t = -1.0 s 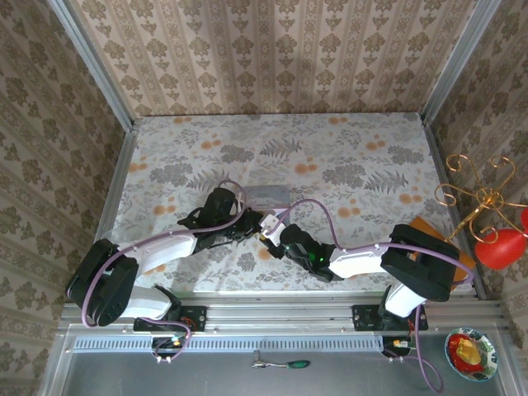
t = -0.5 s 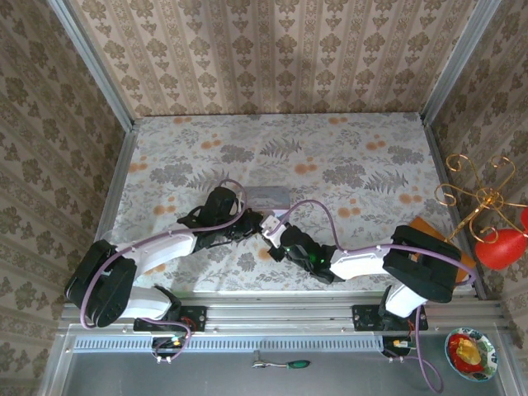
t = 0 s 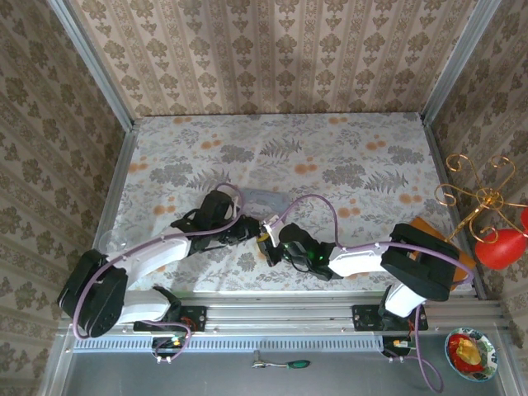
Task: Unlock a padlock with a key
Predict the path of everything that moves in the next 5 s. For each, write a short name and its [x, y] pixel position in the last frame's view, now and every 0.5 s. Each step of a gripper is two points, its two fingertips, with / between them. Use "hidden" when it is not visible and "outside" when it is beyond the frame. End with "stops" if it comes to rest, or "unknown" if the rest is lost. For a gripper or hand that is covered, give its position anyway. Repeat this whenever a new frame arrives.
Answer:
light blue tin box: [263, 208] [262, 210] [263, 207] [263, 204] [264, 201] [265, 199] [269, 197] [270, 193] [266, 194] [262, 196] [259, 198]
small black padlock: hidden [263, 233] [264, 233] [266, 229] [267, 225] [267, 222] hidden hidden hidden hidden hidden
robot's left gripper: [258, 231]/[263, 229] [235, 222]/[248, 218] [231, 216]/[245, 212] [231, 212]/[245, 208] [232, 210]/[246, 206] [234, 209]/[247, 204] [237, 208]/[251, 204] [247, 211]/[262, 207] [249, 212]/[265, 207] [235, 215]/[251, 211] [203, 218]/[221, 213]
robot's right gripper: [257, 240]/[258, 239] [269, 249]/[270, 247] [266, 248]/[273, 243] [269, 239]/[279, 234] [265, 238]/[278, 228] [270, 233]/[273, 231] [273, 231]/[275, 231] [280, 219]/[281, 219] [285, 206]/[287, 207] [290, 211]/[292, 211] [298, 236]/[301, 236]

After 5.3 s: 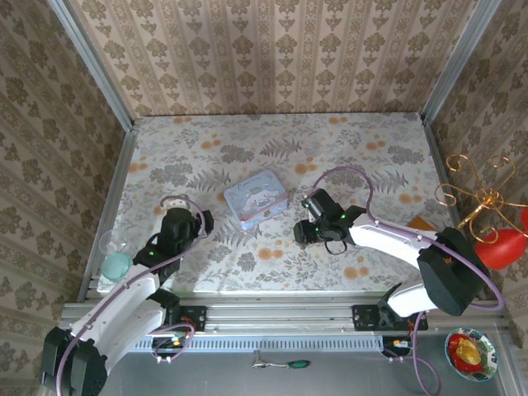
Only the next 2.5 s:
robot's left gripper: [189, 217]/[207, 211] [158, 199]/[188, 190] [151, 195]/[181, 192] [154, 194]/[183, 191] [154, 187]/[183, 184] unknown
robot's right gripper: [297, 233]/[310, 231] [310, 198]/[328, 192] [347, 196]/[374, 191] [353, 185]/[381, 183] [352, 183]/[381, 182] unknown

